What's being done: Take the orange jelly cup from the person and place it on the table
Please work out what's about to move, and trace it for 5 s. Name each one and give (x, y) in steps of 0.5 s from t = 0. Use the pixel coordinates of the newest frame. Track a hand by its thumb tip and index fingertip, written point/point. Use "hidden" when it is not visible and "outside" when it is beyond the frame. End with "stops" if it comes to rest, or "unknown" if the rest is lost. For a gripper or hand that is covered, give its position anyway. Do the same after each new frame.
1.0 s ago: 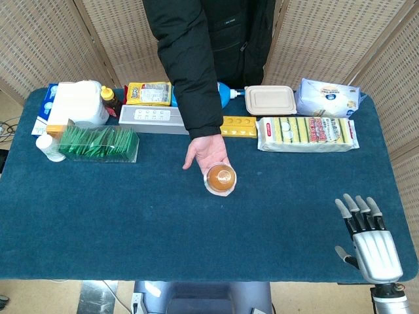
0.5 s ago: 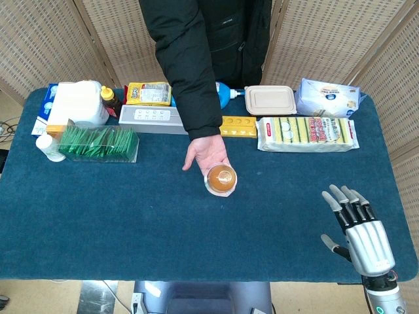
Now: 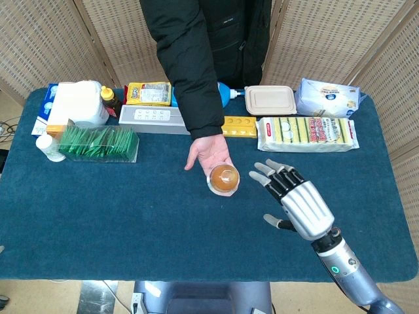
orange jelly cup: (224, 179) (223, 179) (223, 179) (225, 178) (234, 174) (248, 183) (243, 194) (237, 199) (238, 195) stops
human hand: (186, 169)/(214, 189) (185, 168)/(214, 188) (185, 167)/(214, 188) (187, 167)/(216, 187) (185, 166)/(220, 188) (173, 165)/(206, 190) (168, 162)/(201, 187) (165, 158)/(198, 184) (163, 156)/(196, 182) (164, 154)/(196, 181) (159, 152)/(191, 179)
right robot hand: (264, 216)/(250, 173) (236, 205)/(219, 167) (225, 199)/(210, 166) (223, 192)/(213, 168) (232, 188)/(221, 164) (247, 198)/(236, 174) (242, 207)/(232, 186) (239, 209)/(228, 188) (253, 201)/(238, 170) (304, 207)/(294, 164) (337, 237)/(338, 190)
left robot hand: (3, 247)/(0, 203) (3, 246)/(0, 201) (1, 245)/(0, 201) (1, 245)/(0, 201) outside (1, 246)/(0, 201) (3, 246)/(0, 201) (3, 246)/(0, 201) (3, 246)/(0, 201) (7, 248)/(0, 203) (14, 251)/(0, 205)

